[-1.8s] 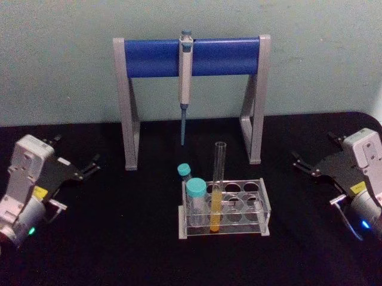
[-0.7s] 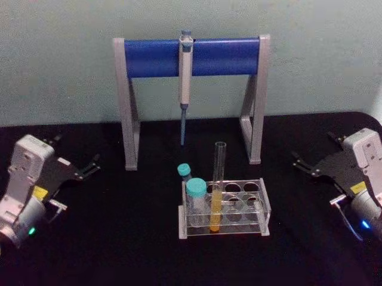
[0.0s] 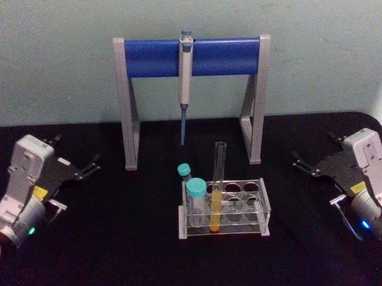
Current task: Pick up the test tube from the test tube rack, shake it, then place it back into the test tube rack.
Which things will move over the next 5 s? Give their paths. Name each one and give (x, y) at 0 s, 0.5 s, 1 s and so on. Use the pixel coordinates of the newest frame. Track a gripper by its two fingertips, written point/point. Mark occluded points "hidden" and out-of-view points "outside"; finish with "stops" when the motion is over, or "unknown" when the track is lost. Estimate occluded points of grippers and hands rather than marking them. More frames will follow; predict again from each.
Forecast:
robot's right gripper: (296, 153)/(330, 134) (296, 153)/(330, 134) (296, 153)/(330, 134) (296, 158)/(331, 139) (272, 177)/(306, 157) (230, 192)/(259, 170) (211, 179)/(239, 162) (205, 172)/(233, 156) (204, 173)/(232, 156) (207, 171)/(229, 157) (214, 167)/(223, 161)

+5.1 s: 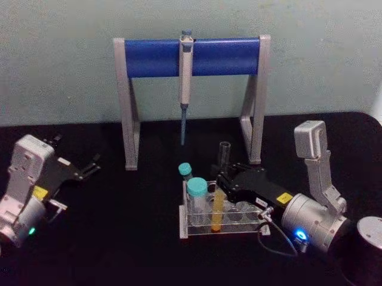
glass test tube with orange liquid: (220, 187) (220, 186) (219, 185) (217, 184) (217, 178) (221, 156) (227, 136) (237, 128) (248, 120) (242, 148) (238, 139)
robot's right gripper: (215, 166)/(223, 162) (216, 166)/(223, 162) (215, 165)/(222, 161) (211, 166)/(218, 161) (210, 162)/(217, 157) (215, 139)/(222, 133) (219, 117)/(227, 111) (222, 108)/(230, 103) (241, 104)/(249, 100) (243, 129)/(251, 124) (217, 119)/(225, 114)

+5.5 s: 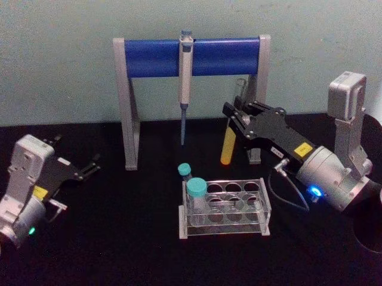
glass test tube with orange liquid: (233, 122) (237, 123) (252, 126) (254, 151) (233, 143) (233, 134) (238, 126) (244, 118) (255, 119) (263, 148) (248, 135)
robot's right gripper: (229, 104)/(237, 99) (233, 105)/(240, 100) (246, 106)/(254, 101) (254, 134)/(261, 128) (226, 130)/(233, 124) (236, 102)/(244, 97) (240, 102)/(248, 97) (239, 102)/(247, 97) (251, 102)/(259, 97) (256, 131)/(264, 124) (226, 129)/(233, 123)

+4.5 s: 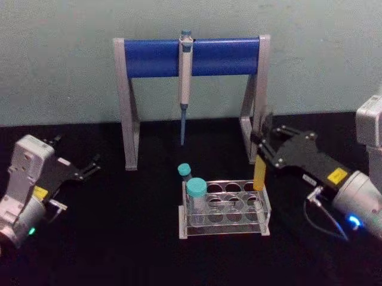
glass test tube with orange liquid: (263, 148) (248, 135) (238, 123) (243, 121) (243, 122) (242, 124) (240, 129) (232, 149) (227, 160) (226, 164) (224, 169)
robot's right gripper: (256, 131)/(264, 124) (226, 129)/(233, 123) (235, 105)/(243, 100) (239, 104)/(247, 99) (239, 105)/(247, 100) (238, 106)/(246, 101) (236, 109)/(244, 104) (228, 132)/(234, 126) (221, 146)/(228, 139) (220, 149)/(226, 143) (218, 150)/(225, 143)

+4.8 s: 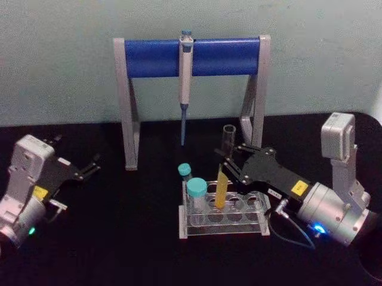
glass test tube with orange liquid: (224, 167) (223, 172) (221, 178) (219, 182) (219, 184) (219, 185) (216, 187) stops
robot's right gripper: (219, 150)/(225, 143) (215, 154)/(222, 148) (213, 161)/(220, 155) (214, 166)/(220, 161) (213, 170)/(219, 164) (212, 170)/(219, 165) (211, 171)/(220, 163) (204, 177)/(226, 158) (202, 179)/(228, 157) (202, 177)/(228, 154) (229, 129)/(262, 107)

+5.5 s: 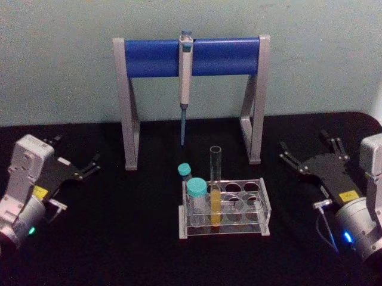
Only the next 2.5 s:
robot's right gripper: (284, 144)/(323, 133) (278, 173)/(313, 162) (275, 187)/(310, 176) stops

